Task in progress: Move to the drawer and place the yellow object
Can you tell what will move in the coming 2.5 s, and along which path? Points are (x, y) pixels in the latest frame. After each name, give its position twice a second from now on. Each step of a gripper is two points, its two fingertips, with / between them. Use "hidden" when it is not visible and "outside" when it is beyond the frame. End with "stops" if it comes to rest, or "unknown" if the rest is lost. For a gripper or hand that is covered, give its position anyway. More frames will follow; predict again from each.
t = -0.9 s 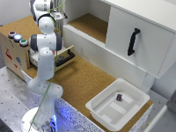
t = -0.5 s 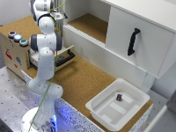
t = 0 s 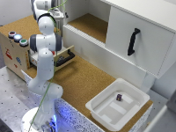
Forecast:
yellow object: (54, 30) (56, 31) (57, 39) (59, 46) (60, 49) (59, 49)
gripper: (52, 27)/(48, 27) (55, 29)/(52, 29) (58, 37)/(55, 37) (61, 44)/(57, 44) (62, 45)/(58, 45) (63, 42)/(55, 43)

